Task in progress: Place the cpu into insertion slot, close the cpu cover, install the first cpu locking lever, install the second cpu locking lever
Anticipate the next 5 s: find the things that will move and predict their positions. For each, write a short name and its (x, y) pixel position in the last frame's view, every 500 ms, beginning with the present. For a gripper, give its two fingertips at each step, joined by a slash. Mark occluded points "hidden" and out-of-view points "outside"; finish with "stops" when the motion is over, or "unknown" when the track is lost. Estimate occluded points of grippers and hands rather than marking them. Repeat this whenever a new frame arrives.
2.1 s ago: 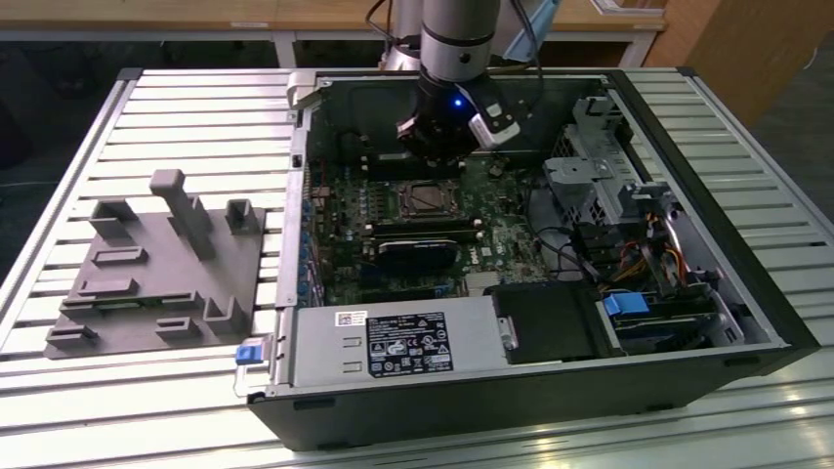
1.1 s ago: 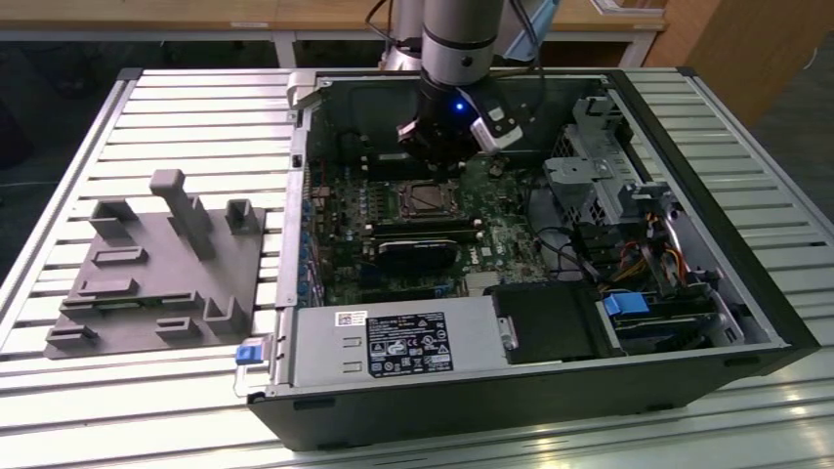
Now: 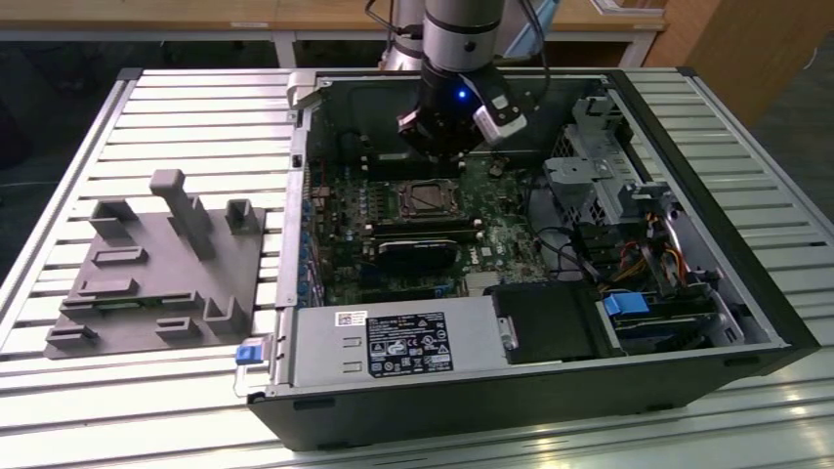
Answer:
gripper: (440, 180)/(440, 180) (441, 183)/(440, 183) (442, 187)/(441, 187) (442, 191)/(442, 191) (441, 192)/(441, 192) (442, 198)/(442, 198) (441, 202)/(441, 202) (441, 205)/(441, 205) (442, 211)/(442, 211) (440, 211)/(439, 211) (430, 213)/(430, 213)

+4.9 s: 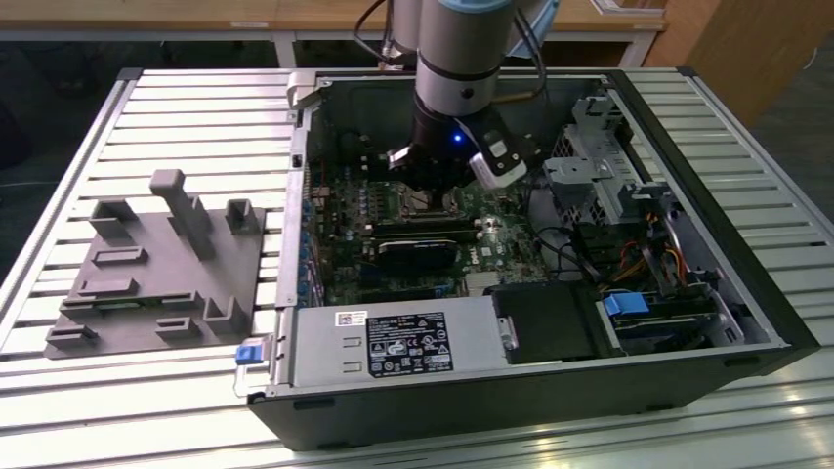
gripper: (432, 212)/(432, 212) (424, 214)/(424, 214) (423, 215)/(423, 215) (422, 215)/(422, 215) (421, 215)/(421, 215) (420, 217)/(419, 217) (416, 218)/(416, 218) (414, 220)/(414, 220) stops

